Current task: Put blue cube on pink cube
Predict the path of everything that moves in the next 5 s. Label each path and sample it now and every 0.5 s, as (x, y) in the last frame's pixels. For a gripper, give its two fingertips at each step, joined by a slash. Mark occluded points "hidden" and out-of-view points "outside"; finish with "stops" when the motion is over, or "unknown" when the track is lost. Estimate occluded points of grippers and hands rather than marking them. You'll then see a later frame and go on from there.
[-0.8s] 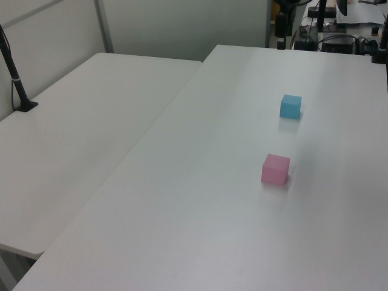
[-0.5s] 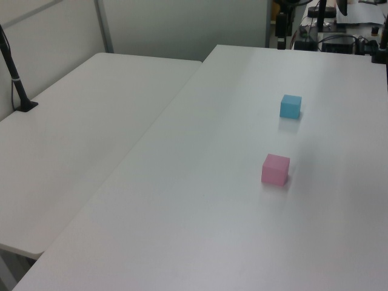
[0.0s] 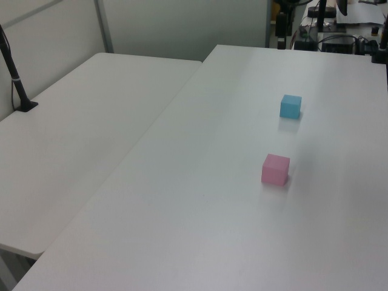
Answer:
blue cube: (290, 107) (290, 107) (290, 107) (290, 107) (290, 107) (290, 107) (290, 106) (292, 72) (292, 44) (281, 54) (271, 75)
gripper: (287, 37)/(281, 49) (290, 34)/(283, 47) (303, 23)/(297, 34) (304, 38)/(298, 49) (296, 85)/(291, 98) (295, 98)/(291, 111) (292, 104)/(289, 113) (292, 90)/(289, 98) (294, 39)/(291, 46) (280, 54)/(276, 63) (270, 75)/(266, 84)

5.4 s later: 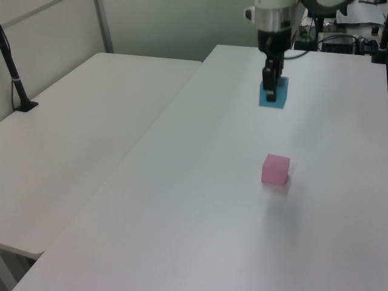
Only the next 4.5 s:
blue cube: (273, 92) (280, 145) (278, 152) stops
gripper: (276, 90)/(271, 101) (282, 140)/(277, 152) (280, 147)/(275, 159) (281, 148)/(275, 160) (282, 143)/(274, 161) (279, 129)/(270, 147) (294, 66)/(287, 84) (297, 38)/(294, 53) (308, 22)/(303, 34) (302, 24)/(296, 36)

